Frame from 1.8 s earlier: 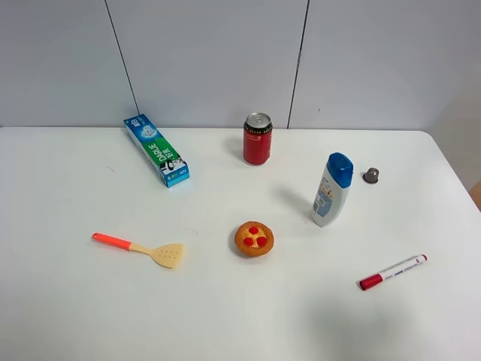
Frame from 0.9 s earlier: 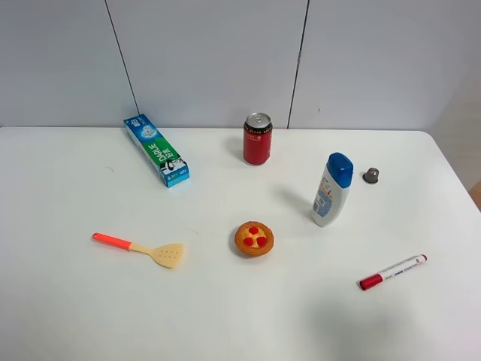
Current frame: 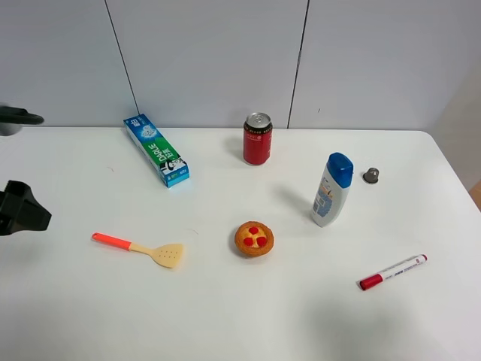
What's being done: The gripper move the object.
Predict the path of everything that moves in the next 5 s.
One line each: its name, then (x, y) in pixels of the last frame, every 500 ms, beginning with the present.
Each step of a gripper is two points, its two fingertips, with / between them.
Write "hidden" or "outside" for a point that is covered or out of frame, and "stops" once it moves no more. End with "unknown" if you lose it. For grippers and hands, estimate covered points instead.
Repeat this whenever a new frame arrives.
yellow toy spatula with orange handle: (140, 249) (140, 249) (140, 249) (140, 249) (140, 249) (140, 249) (140, 249) (140, 249) (140, 249) (140, 249) (144, 231)
black robot gripper: (51, 217)/(44, 120) (74, 226)/(72, 143) (97, 235)/(101, 167) (106, 253)/(110, 194) (104, 267)/(113, 214) (111, 269)/(123, 221) (115, 271)/(131, 225) (125, 269)/(141, 226) (124, 270)/(139, 229) (129, 256)/(134, 240) (135, 233)/(138, 225)

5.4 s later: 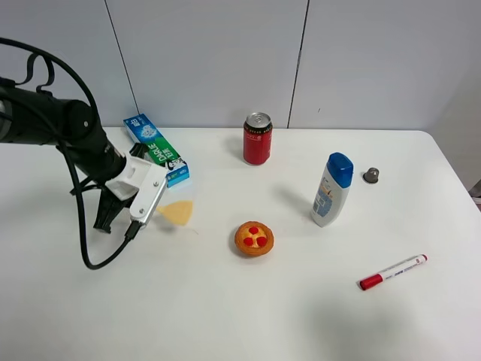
yellow toy spatula with orange handle: (150, 208) (174, 126) (195, 108) (200, 128) (202, 145) stops
black robot gripper: (141, 211)/(144, 204) (166, 128)/(168, 121) (189, 110)/(190, 105) (194, 131)/(196, 125) (193, 144)/(195, 132) (183, 126)/(186, 101) outside outside outside outside outside

